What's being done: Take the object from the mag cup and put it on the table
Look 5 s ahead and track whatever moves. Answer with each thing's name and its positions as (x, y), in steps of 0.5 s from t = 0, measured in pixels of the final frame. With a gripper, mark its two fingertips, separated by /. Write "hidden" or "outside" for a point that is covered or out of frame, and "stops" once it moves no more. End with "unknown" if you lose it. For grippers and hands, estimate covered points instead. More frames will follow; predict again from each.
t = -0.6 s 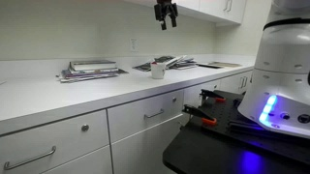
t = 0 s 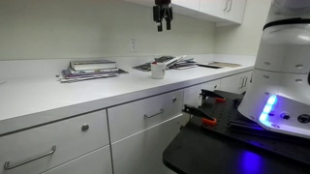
red and yellow glue stick: (157, 68) (157, 68) (157, 68) (157, 68) (158, 68) (158, 68) (158, 69) (157, 68) (157, 67) (156, 62) (146, 56)
gripper: (168, 30)/(160, 31) (164, 45)/(162, 45) (160, 55)/(159, 55) (160, 53)/(158, 54) (160, 55)/(158, 56) (159, 60)/(157, 62) (157, 62)/(155, 64) (155, 63)/(154, 64) (154, 63)/(154, 64) (153, 56)/(153, 57) (145, 49)/(146, 50)

